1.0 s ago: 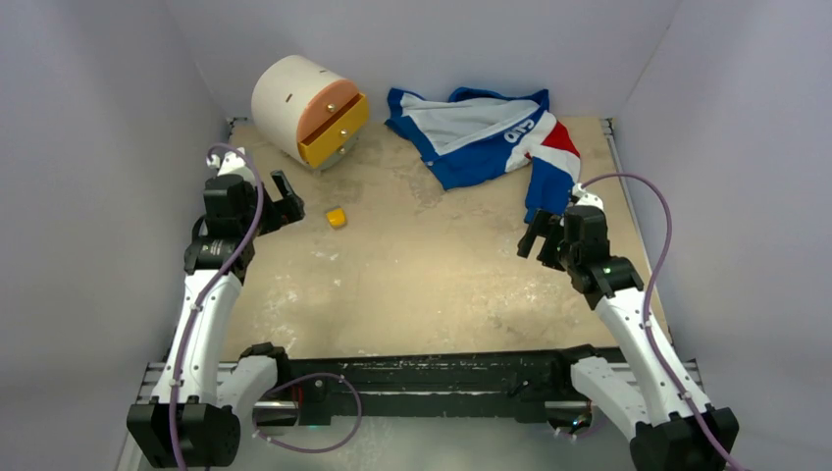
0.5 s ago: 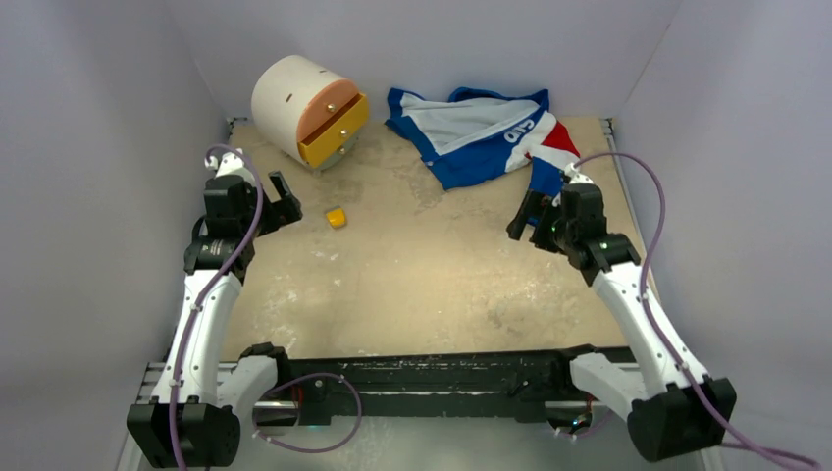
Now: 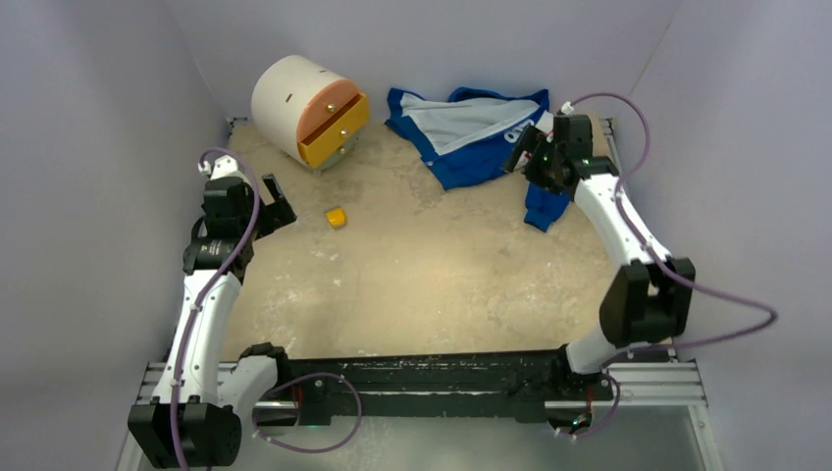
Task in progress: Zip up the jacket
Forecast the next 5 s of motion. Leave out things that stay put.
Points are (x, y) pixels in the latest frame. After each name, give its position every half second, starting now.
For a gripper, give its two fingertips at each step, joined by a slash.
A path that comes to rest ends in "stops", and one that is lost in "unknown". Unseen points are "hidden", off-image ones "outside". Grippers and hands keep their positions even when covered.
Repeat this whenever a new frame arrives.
blue, white and red jacket: (484, 140) (484, 140) (481, 146) (475, 158) (480, 178) (489, 200) (494, 213) (494, 213) (494, 215) (473, 228) (464, 233)
robot's left gripper: (251, 224)/(290, 207) (250, 220)/(288, 204) (252, 219)/(290, 203) (256, 219)/(292, 203) (259, 219)/(295, 204) (261, 218)/(296, 203) (262, 217)/(297, 203) (266, 217)/(301, 203) (272, 217)/(306, 205) (281, 214)/(314, 203) (295, 224)/(325, 219)
robot's right gripper: (503, 167)/(534, 183) (478, 143)/(503, 160) (466, 141)/(489, 157) (474, 181)/(474, 181) (521, 250)/(521, 250) (543, 192)/(569, 210) (438, 175)/(467, 184) (398, 175)/(427, 180) (418, 188)/(419, 188) (380, 186)/(380, 186) (427, 253)/(439, 254)

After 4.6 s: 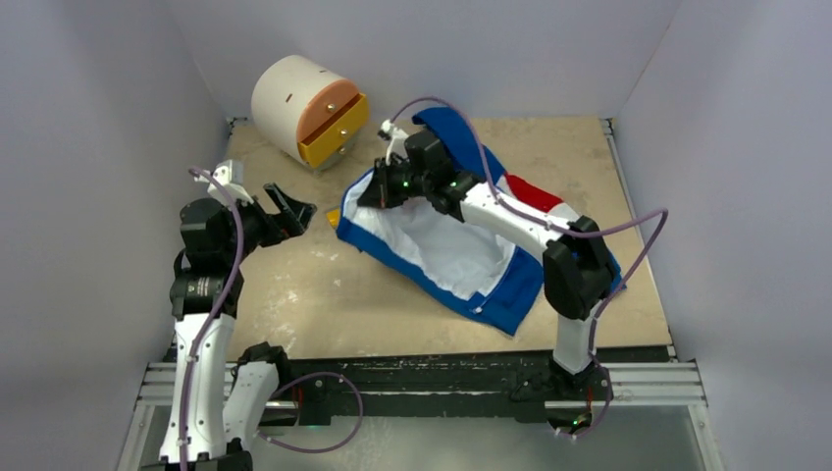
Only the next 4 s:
blue, white and red jacket: (468, 232) (462, 233) (457, 235) (451, 236) (445, 237) (440, 239) (434, 240) (428, 242) (422, 243)
robot's left gripper: (281, 216)/(314, 206) (303, 228)/(331, 224) (348, 254)/(374, 251) (392, 266)/(423, 264) (405, 266)/(432, 263) (397, 253)/(399, 253) (372, 243)/(373, 243) (349, 248)/(350, 248) (303, 228)/(331, 221)
robot's right gripper: (360, 202)/(360, 202) (443, 258)/(470, 262) (475, 260)/(510, 264) (493, 254)/(524, 263) (487, 256)/(518, 264) (487, 256)/(517, 265) (479, 265)/(500, 270) (499, 236)/(499, 236) (494, 228)/(502, 229)

